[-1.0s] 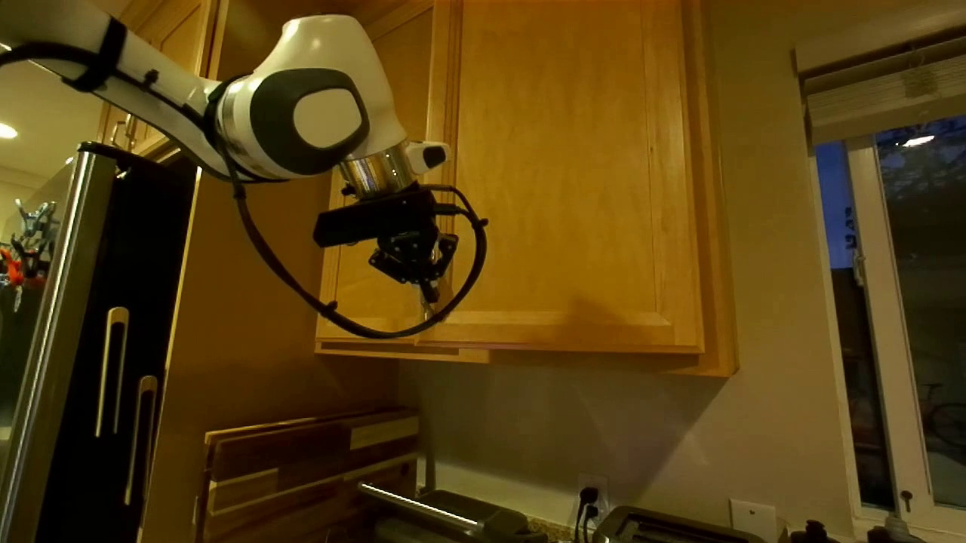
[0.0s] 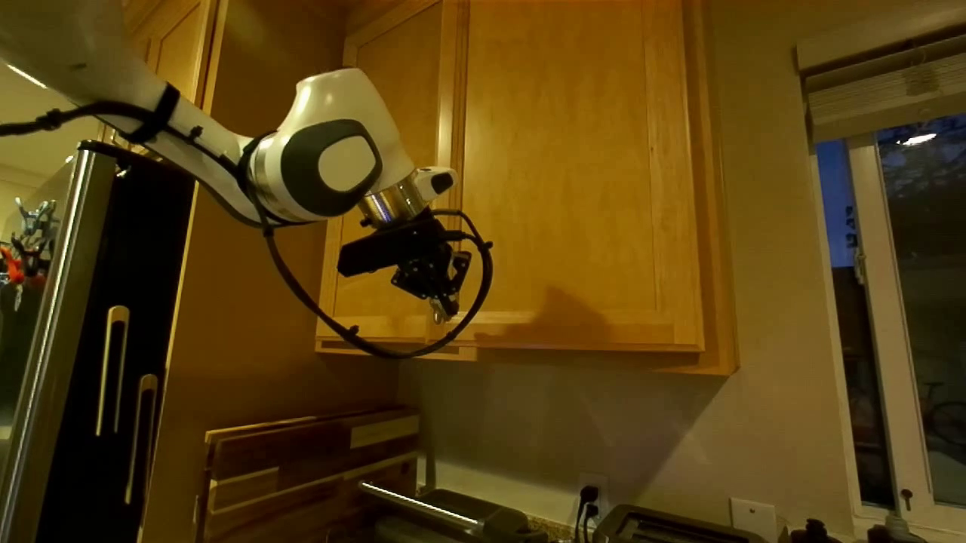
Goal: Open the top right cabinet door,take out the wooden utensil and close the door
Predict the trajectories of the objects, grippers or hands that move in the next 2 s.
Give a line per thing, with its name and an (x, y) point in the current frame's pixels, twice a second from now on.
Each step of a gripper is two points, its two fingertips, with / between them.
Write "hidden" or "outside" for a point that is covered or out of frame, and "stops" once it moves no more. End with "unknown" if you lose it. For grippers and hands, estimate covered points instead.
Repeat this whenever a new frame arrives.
gripper: (453, 312)/(453, 312) (471, 311)/(471, 311) (482, 313)/(482, 314) (493, 332)/(493, 332) (473, 404)/(466, 406)

